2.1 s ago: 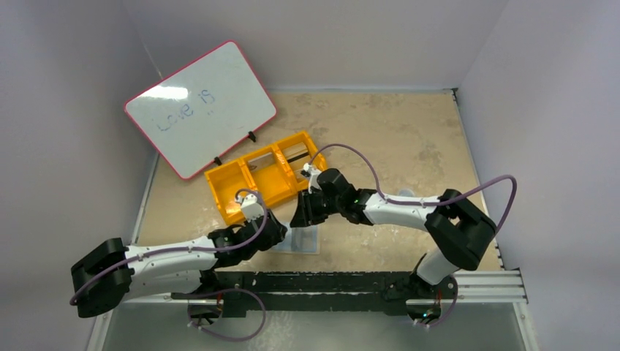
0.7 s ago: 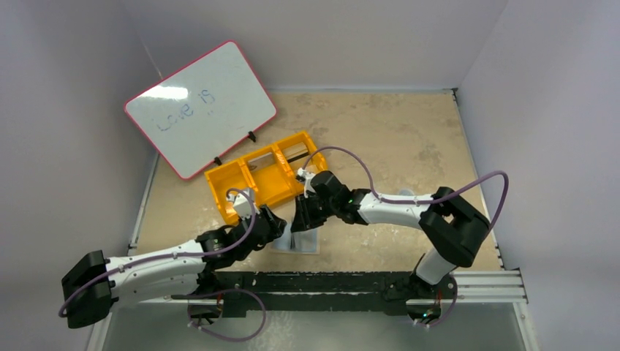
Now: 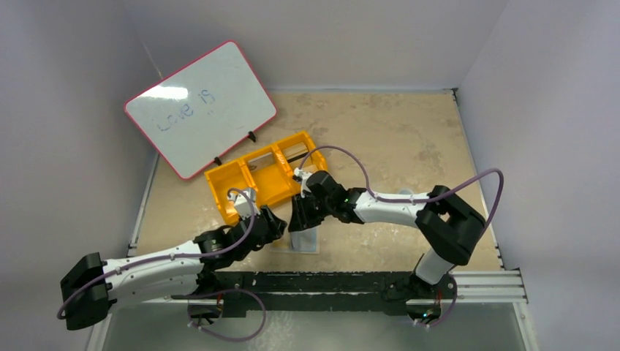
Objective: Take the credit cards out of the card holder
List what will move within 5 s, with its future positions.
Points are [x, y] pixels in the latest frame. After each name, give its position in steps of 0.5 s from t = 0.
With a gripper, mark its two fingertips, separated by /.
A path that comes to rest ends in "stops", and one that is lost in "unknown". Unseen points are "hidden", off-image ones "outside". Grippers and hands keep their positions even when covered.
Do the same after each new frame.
open card holder with blue sleeves: [294, 238] [294, 238] [294, 238] [295, 237] [303, 236] [310, 231] [313, 229] stops
first gold credit card: [281, 238] [281, 238] [281, 238] [282, 237] [289, 234] [297, 231] [300, 228] [302, 226] stops
second gold credit card: hidden [299, 236] [301, 237] [303, 238] [311, 237] [319, 231] [322, 229] [324, 224] stops
right gripper: [289, 231]/[295, 231] [299, 231]/[307, 232] [302, 227]/[311, 228] [287, 233]/[297, 233] [292, 232]/[302, 232] [299, 226]/[308, 227] [304, 224]/[312, 226] stops

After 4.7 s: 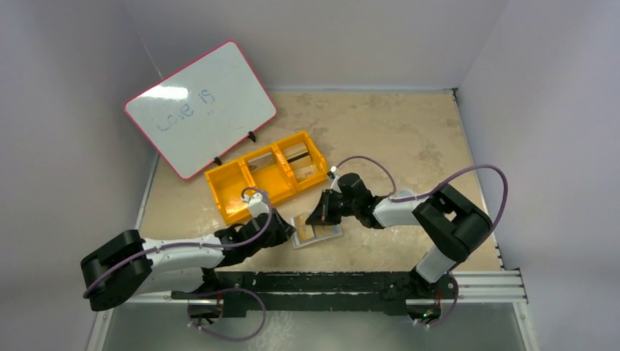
first gold credit card: [304, 228] [306, 227] [309, 225] [313, 224] [314, 225] [315, 225] [317, 222] [321, 203] [326, 183] [323, 164] [307, 145]
left gripper: [294, 229]/[291, 235] [297, 226]/[294, 233] [297, 225]/[295, 233] [298, 226]/[295, 233] [298, 227]/[295, 233] [298, 227]/[295, 233] [298, 227]/[295, 233] [298, 226]/[295, 233] [297, 226]/[294, 233] [293, 224]/[290, 233] [282, 220]/[280, 231]
right gripper: [305, 223]/[313, 224] [304, 221]/[312, 223] [306, 220]/[315, 223] [309, 220]/[319, 223] [312, 223]/[318, 225] [313, 223]/[319, 225] [316, 220]/[321, 222] [320, 201]/[325, 205] [323, 182]/[328, 187] [321, 163]/[325, 169] [307, 145]/[310, 150]

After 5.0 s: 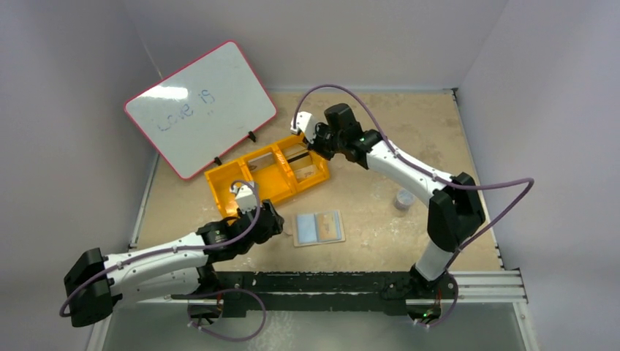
left gripper: [283, 220]/[281, 231] [267, 215]/[266, 228] [262, 215]/[260, 228] [258, 214]/[257, 228] [258, 214]/[257, 228] [258, 214]/[257, 228] [258, 214]/[257, 228] [269, 213]/[267, 226] [294, 210]/[289, 223] [315, 209]/[308, 221] [323, 218]/[315, 227]
right gripper: [307, 144]/[310, 149] [299, 154]/[303, 157] [299, 155]/[304, 158] [299, 156]/[304, 158] [296, 156]/[302, 158] [295, 155]/[303, 157] [294, 153]/[303, 154] [301, 164]/[312, 165] [318, 190]/[328, 194] [331, 213]/[341, 218] [330, 221]/[339, 224]

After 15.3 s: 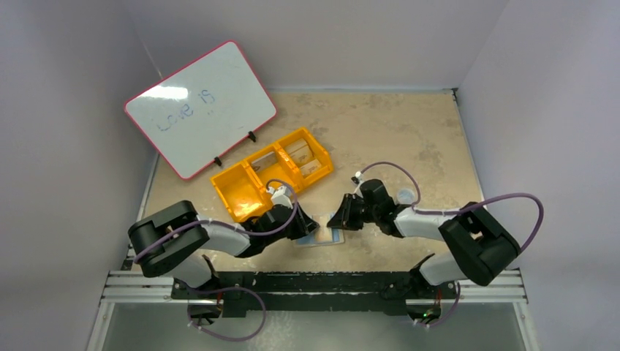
left gripper: [320, 225]/[311, 232] [321, 224]/[311, 231] [320, 224]/[311, 231] [319, 224]/[311, 230] [317, 223]/[308, 230] [313, 224]/[305, 231] [313, 226]/[306, 233] [311, 228]/[304, 235] [310, 228]/[303, 236] [304, 228]/[296, 236] [301, 222]/[294, 232]

